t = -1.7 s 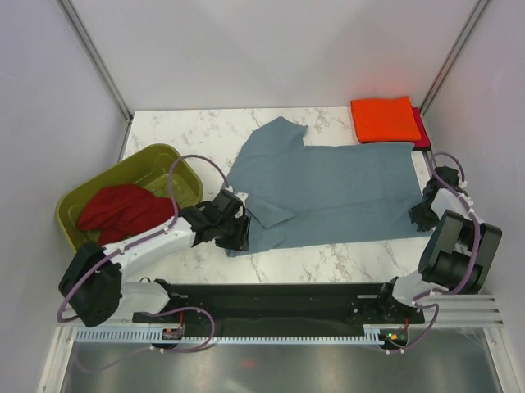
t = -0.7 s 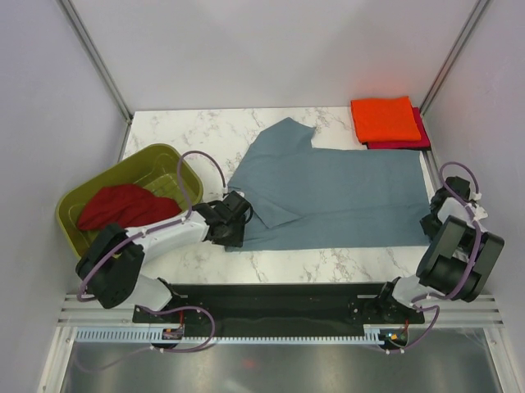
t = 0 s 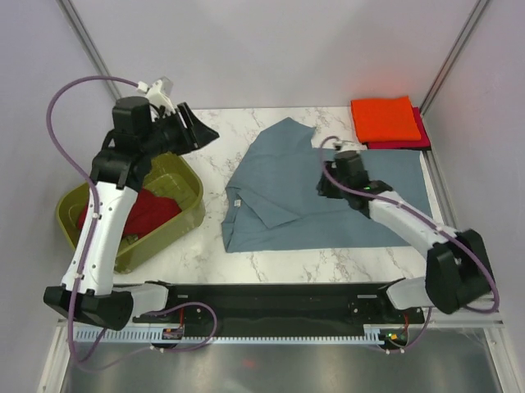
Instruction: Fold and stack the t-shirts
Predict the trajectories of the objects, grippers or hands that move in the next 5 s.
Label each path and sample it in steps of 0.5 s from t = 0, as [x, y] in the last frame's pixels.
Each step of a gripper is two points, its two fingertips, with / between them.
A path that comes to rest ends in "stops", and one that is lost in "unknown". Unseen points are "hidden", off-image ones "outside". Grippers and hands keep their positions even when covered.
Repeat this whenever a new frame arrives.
robot's left gripper: [207, 138]/[218, 135] [194, 156]/[201, 150] [193, 159]/[201, 153] [196, 167]/[203, 161] [196, 167]/[203, 161] [199, 169]/[206, 163] [199, 169]/[207, 164] [204, 166]/[212, 160] [198, 166]/[208, 162] [209, 178]/[219, 177] [258, 214]/[258, 214]
robot's right gripper: [319, 187]/[327, 187] [256, 213]/[262, 208] [257, 212]/[262, 208] [262, 201]/[262, 201] [282, 182]/[282, 182] [283, 181]/[283, 181] [290, 179]/[292, 178] [285, 179]/[287, 178] [285, 201]/[285, 201] [309, 192]/[310, 192] [358, 193]/[359, 193]

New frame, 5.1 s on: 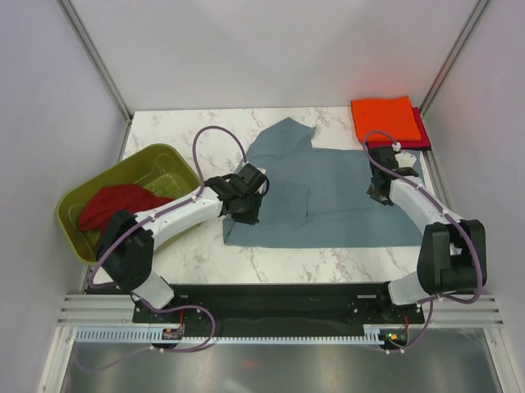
blue-grey t-shirt: [326, 192] [326, 192] [328, 196] [328, 197] [327, 201] [322, 205] stops
robot's left gripper: [254, 223]/[254, 223] [246, 233]/[246, 233] [243, 234]/[243, 234] [247, 225]/[247, 225] [236, 236]/[236, 236] [255, 163]/[264, 164] [252, 138]/[261, 137] [250, 146]/[261, 146] [261, 149]/[261, 149] [265, 149]/[265, 149] [265, 146]/[265, 146]
robot's right gripper: [380, 200]/[380, 200] [417, 240]/[417, 240] [431, 251]/[431, 251] [426, 236]/[426, 236] [426, 254]/[426, 254] [426, 199]/[429, 202] [383, 177]/[395, 187] [374, 170]/[388, 180] [392, 149]/[406, 159] [415, 162]/[423, 170] [414, 163]/[421, 171]

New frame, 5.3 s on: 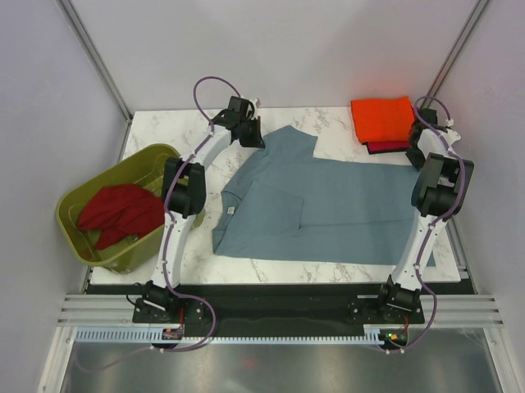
blue-grey t-shirt: [322, 205] [322, 206] [322, 209] [321, 216] [319, 220] stops
robot's left gripper: [265, 147]/[265, 147] [259, 148]/[259, 148] [249, 155]/[249, 155] [240, 168]/[240, 168] [238, 188]/[238, 188] [238, 201]/[238, 201] [237, 204]/[239, 204] [249, 188]/[255, 189] [269, 199]/[274, 200] [265, 206]/[269, 207] [264, 204]/[268, 205]
robot's right gripper: [416, 166]/[420, 170] [419, 169]/[419, 169] [423, 174]/[423, 174] [425, 197]/[425, 197] [424, 201]/[424, 201] [424, 208]/[424, 208] [425, 209]/[425, 209] [428, 210]/[432, 215] [421, 237]/[425, 242] [424, 248]/[425, 250] [437, 251]/[437, 251]

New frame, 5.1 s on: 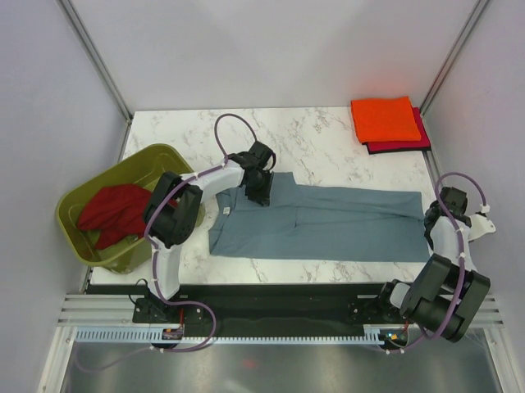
blue-grey t-shirt: [318, 220] [319, 218] [320, 215] [321, 211] stops
robot's left gripper: [263, 203]/[268, 204] [265, 191]/[270, 191] [295, 196]/[300, 197] [293, 182]/[298, 183] [311, 176]/[312, 176] [332, 186]/[332, 186] [326, 196]/[326, 196] [325, 195]/[325, 195] [325, 195]/[325, 195] [323, 194]/[323, 194] [322, 177]/[325, 177]
robot's right gripper: [439, 250]/[439, 250] [417, 226]/[419, 229] [399, 219]/[402, 222] [402, 203]/[405, 205] [414, 207]/[419, 212] [419, 220]/[424, 225] [425, 226]/[425, 226] [427, 227]/[427, 227] [429, 235]/[429, 235] [431, 238]/[431, 238] [434, 233]/[435, 235]

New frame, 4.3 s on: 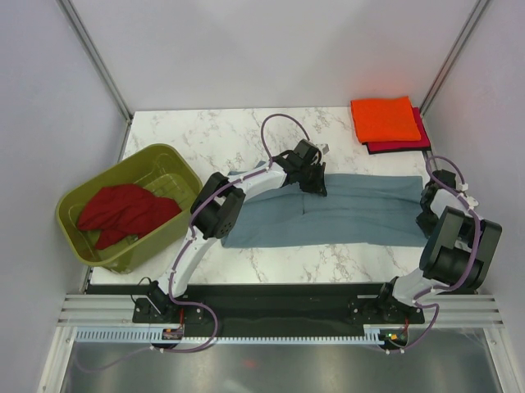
robot's left gripper: [325, 195]/[325, 195] [319, 185]/[322, 185] [309, 212]/[311, 213] [280, 236]/[282, 237] [286, 193]/[294, 194] [257, 159]/[268, 159] [251, 178]/[264, 179] [250, 177]/[263, 178] [250, 180]/[262, 182] [256, 180]/[256, 180] [254, 175]/[254, 175]
robot's right gripper: [430, 237]/[430, 237] [433, 235]/[435, 238] [431, 232]/[432, 233] [432, 236]/[432, 237] [433, 209]/[436, 212] [412, 203]/[417, 208] [411, 197]/[416, 203] [405, 199]/[410, 205] [405, 200]/[410, 207] [403, 202]/[408, 207] [406, 202]/[406, 202]

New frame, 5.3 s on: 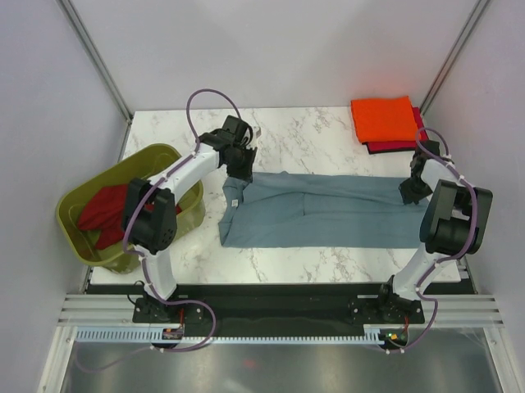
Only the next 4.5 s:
robot's left gripper: [252, 181]/[252, 181] [255, 206]/[255, 206] [249, 206]/[249, 206] [251, 209]/[251, 209] [249, 221]/[256, 224] [244, 201]/[251, 203] [248, 217]/[255, 219] [238, 226]/[249, 227] [244, 226]/[254, 226] [249, 230]/[253, 230]
robot's right gripper: [407, 203]/[407, 203] [408, 205]/[408, 205] [409, 208]/[409, 208] [410, 208]/[410, 208] [410, 209]/[412, 211] [406, 202]/[409, 205] [400, 205]/[404, 208] [335, 183]/[342, 186] [305, 201]/[312, 201] [301, 204]/[307, 203]

